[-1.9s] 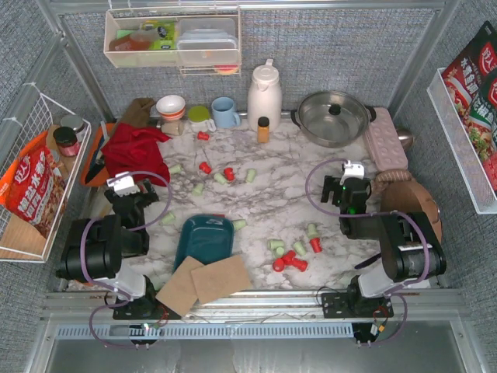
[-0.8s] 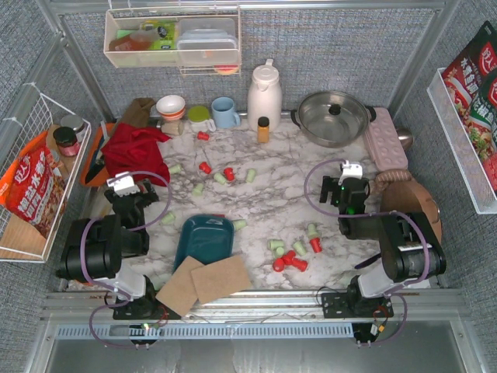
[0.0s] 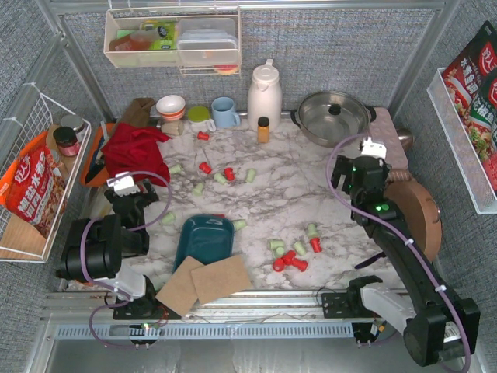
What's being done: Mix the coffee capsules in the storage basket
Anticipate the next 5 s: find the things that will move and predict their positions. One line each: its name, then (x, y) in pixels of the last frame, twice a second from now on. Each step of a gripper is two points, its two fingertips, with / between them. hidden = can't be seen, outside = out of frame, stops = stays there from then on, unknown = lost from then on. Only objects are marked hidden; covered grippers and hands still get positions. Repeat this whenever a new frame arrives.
brown cardboard sheet: (221, 279) (221, 279) (221, 279) (221, 279) (221, 279) (221, 279) (221, 279) (221, 279) (223, 280) (225, 279) (231, 266)
robot's left gripper: (124, 190)/(149, 182) (124, 190)/(149, 182) (103, 160)/(127, 146) (152, 187)/(174, 174) (162, 210)/(183, 201) (163, 212)/(184, 204) (159, 200)/(183, 194) stops
robot's right gripper: (338, 173)/(367, 178) (307, 181)/(336, 176) (279, 202)/(305, 192) (260, 239)/(281, 225) (252, 261)/(270, 244) (234, 269)/(250, 252) (228, 275)/(240, 261) (230, 270)/(240, 260) (234, 264)/(240, 258) (237, 259)/(238, 257) (240, 251)/(240, 251)

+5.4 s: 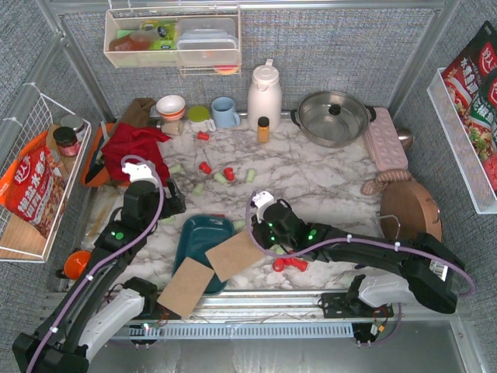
brown cardboard sheet: (236, 255) (238, 238) (262, 195) hidden hidden hidden (353, 173) stops
robot's left gripper: (159, 201)/(184, 195) (158, 201)/(184, 195) (158, 200)/(183, 194) (160, 200)/(186, 195) (162, 199)/(187, 194) (154, 197)/(181, 187) (153, 221)/(175, 205) (154, 229)/(174, 214) (149, 219)/(170, 206) (146, 215)/(168, 202) (146, 210)/(169, 198)
robot's right gripper: (251, 235)/(251, 235) (255, 219)/(255, 219) (279, 181)/(279, 181) (343, 164)/(343, 164) (367, 157)/(384, 162) (341, 147)/(368, 154) (251, 188)/(272, 175) (204, 257)/(213, 235) (197, 279)/(204, 258) (198, 285)/(204, 265) (200, 268)/(210, 247)

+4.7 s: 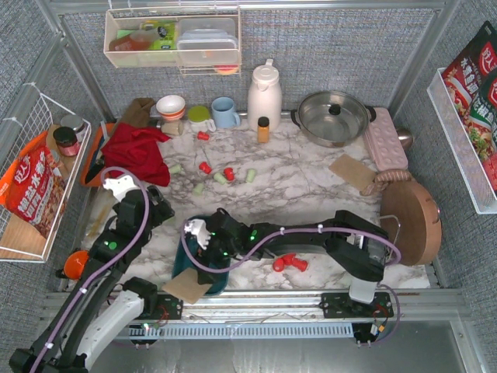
brown cardboard sheet: (189, 285) (189, 285) (189, 285) (187, 285) (186, 272) (203, 223) hidden (363, 148) (363, 158) (355, 168) (353, 171)
robot's left gripper: (146, 214)/(168, 202) (146, 211)/(169, 199) (145, 213)/(168, 201) (145, 213)/(168, 202) (145, 213)/(168, 202) (143, 206)/(167, 196) (141, 197)/(167, 189) (156, 199)/(181, 195) (163, 208)/(187, 202) (171, 229)/(188, 221) (176, 236)/(188, 231)
robot's right gripper: (198, 282)/(205, 262) (200, 271)/(208, 247) (200, 301)/(201, 273) (191, 307)/(191, 282) (191, 282)/(191, 282) (208, 233)/(208, 233) (269, 169)/(269, 169) (342, 139)/(342, 139) (342, 157)/(365, 154) (316, 155)/(345, 156) (301, 176)/(329, 175)

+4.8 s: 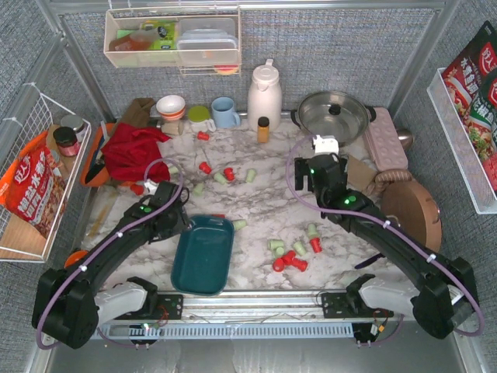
teal storage basket: (203, 255) (204, 255) (211, 248) (221, 227) (224, 186) (234, 173) (234, 173) (234, 172) (252, 166) (292, 166) (296, 170)
robot's left gripper: (173, 234)/(189, 227) (179, 239)/(190, 234) (185, 238)/(190, 236) (196, 215)/(196, 215) (198, 168)/(198, 168) (215, 154)/(215, 154) (210, 156)/(210, 156) (211, 156)/(211, 156) (197, 154)/(222, 153) (190, 152)/(215, 150) (190, 152)/(216, 151)
robot's right gripper: (302, 173)/(331, 171) (297, 176)/(325, 174) (295, 177)/(323, 176) (292, 175)/(320, 173) (275, 172)/(302, 167) (259, 175)/(281, 164) (240, 179)/(259, 167) (254, 171)/(260, 168) (275, 161)/(275, 161) (324, 158)/(324, 158) (317, 167)/(317, 167)

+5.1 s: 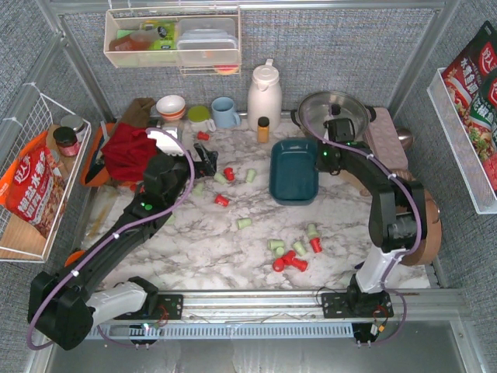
red coffee capsule: (315, 245) (315, 245) hidden hidden hidden (315, 244) (313, 239) (302, 212) (292, 186) (287, 170) (285, 170)
robot's left gripper: (190, 152)/(216, 151) (190, 152)/(216, 151) (192, 152)/(217, 151) (200, 155)/(225, 154) (204, 156)/(228, 156) (204, 156)/(228, 156) (203, 155)/(228, 156) (206, 158)/(231, 158) (218, 159)/(241, 165) (232, 196)/(243, 208) (243, 218)/(250, 231)
robot's right gripper: (315, 168)/(317, 169) (308, 168)/(324, 168) (308, 198)/(325, 197) (311, 246)/(325, 245) (308, 246)/(322, 246) (310, 246)/(318, 245) (309, 236)/(316, 235) (304, 167)/(311, 167) (286, 168)/(305, 168) (291, 198)/(309, 197) (291, 202)/(310, 202)

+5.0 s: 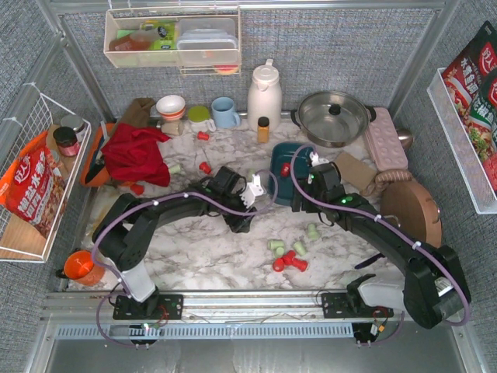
teal storage basket: (293, 174) (293, 174) (293, 174) (293, 174) (288, 176) (284, 177) stops
red coffee capsule: (285, 169) (286, 169) (288, 170) (289, 171) (279, 173) (276, 175) hidden hidden (273, 175) stops
pale green coffee capsule: hidden hidden hidden hidden hidden hidden (273, 186) (282, 191) stops
robot's left gripper: (243, 219)/(250, 231) (244, 225)/(247, 232) (247, 214)/(251, 222) (247, 198)/(252, 207) (250, 182)/(257, 190) (272, 166)/(280, 170) (266, 165)/(284, 173) (247, 160)/(270, 169) (228, 178)/(252, 190) (232, 174)/(256, 186) (227, 174)/(251, 186)
robot's right gripper: (291, 203)/(309, 202) (292, 202)/(310, 202) (309, 186)/(321, 189) (310, 188)/(319, 189) (310, 189)/(310, 189) (303, 191)/(306, 191) (300, 185)/(315, 187) (309, 216)/(323, 218) (305, 234)/(316, 235) (306, 223)/(316, 223) (297, 197)/(308, 197)

